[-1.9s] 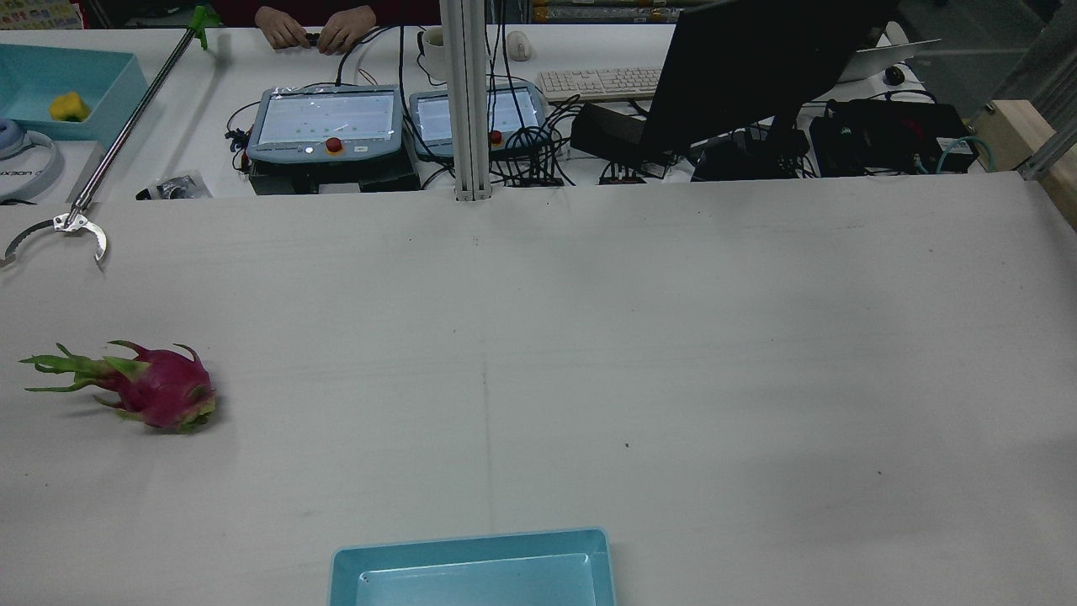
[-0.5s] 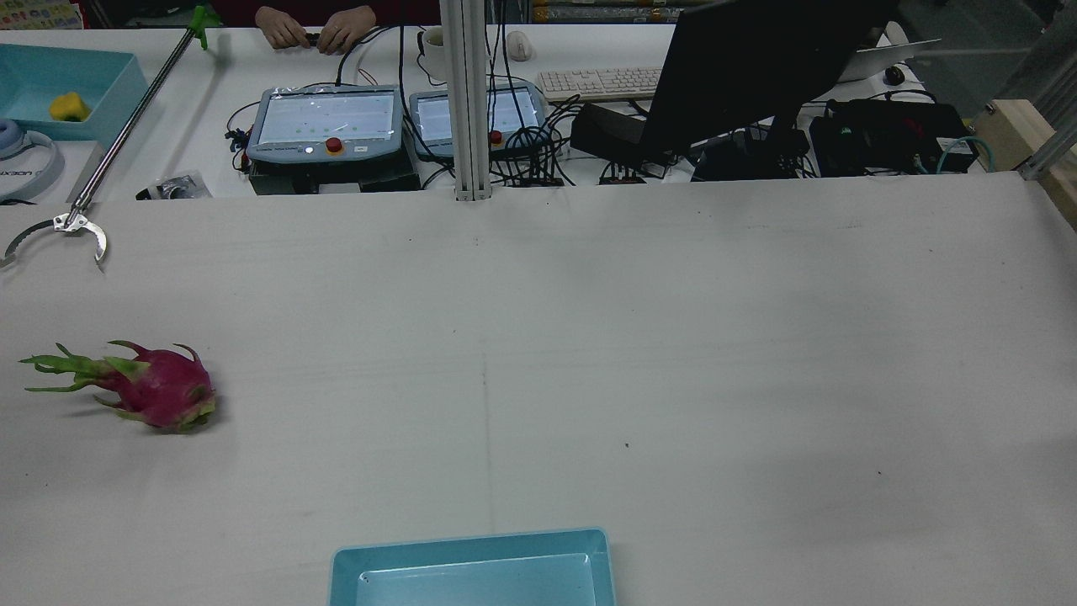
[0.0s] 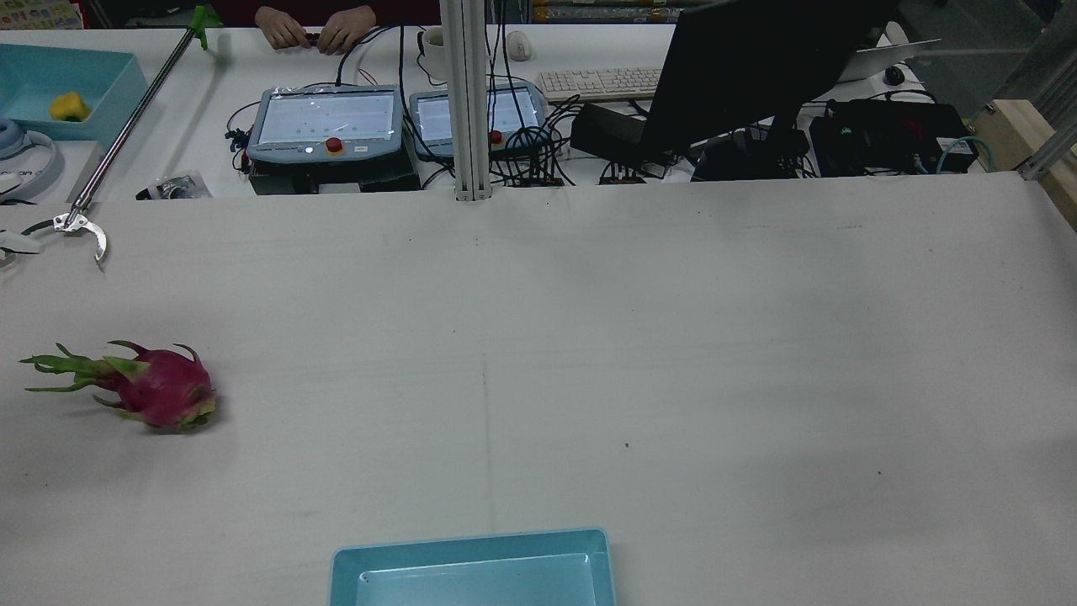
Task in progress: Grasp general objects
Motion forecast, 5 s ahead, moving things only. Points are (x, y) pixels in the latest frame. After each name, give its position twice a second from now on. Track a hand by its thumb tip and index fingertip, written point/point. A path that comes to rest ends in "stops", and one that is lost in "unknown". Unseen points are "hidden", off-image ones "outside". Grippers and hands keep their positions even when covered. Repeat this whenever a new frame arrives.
white robot hand: (0, 397)/(39, 247) (76, 435)/(162, 280) (69, 446)/(155, 288) (60, 457)/(144, 295) (51, 467)/(134, 302) (103, 486)/(180, 327) (141, 492)/(210, 338) (153, 483)/(217, 331) (166, 474)/(223, 324) (175, 466)/(228, 318) (179, 462)/(231, 314)

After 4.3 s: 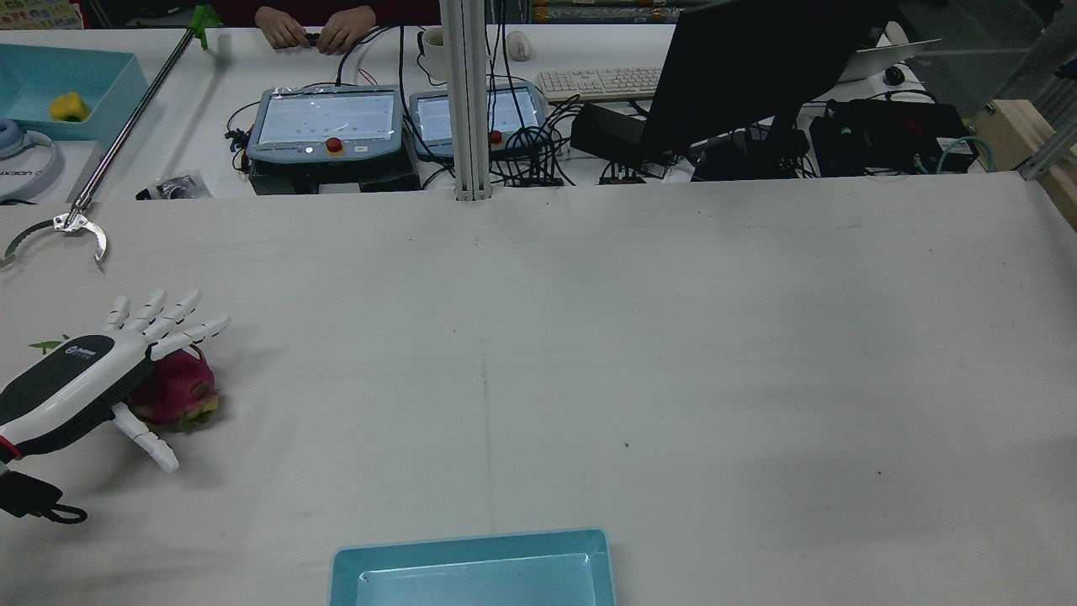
white robot hand: (173, 468)/(227, 320) (178, 464)/(230, 315) (182, 459)/(232, 311) (191, 453)/(240, 303) (209, 444)/(258, 292) (212, 443)/(259, 295) (210, 447)/(261, 300) (201, 453)/(254, 306) (186, 460)/(241, 313) stops

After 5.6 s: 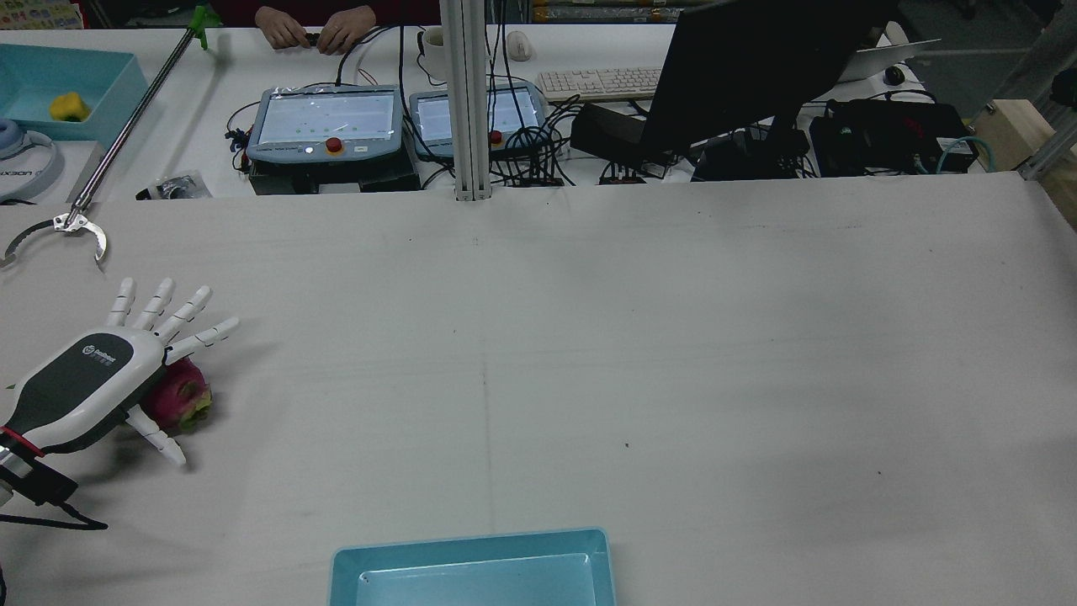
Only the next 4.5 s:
pink dragon fruit: (143, 392) (128, 406) (113, 419) (107, 423) (99, 417) (99, 410) (166, 480) (256, 521) (349, 557) (442, 592)
white robot hand: (182, 461)/(237, 322) (184, 433)/(206, 350) (186, 404)/(175, 378) (176, 387)/(158, 382) (158, 370)/(143, 369) (167, 352)/(150, 349) (246, 417)/(234, 410) (349, 465)/(350, 427) (454, 508)/(470, 435) (559, 551)/(590, 443)

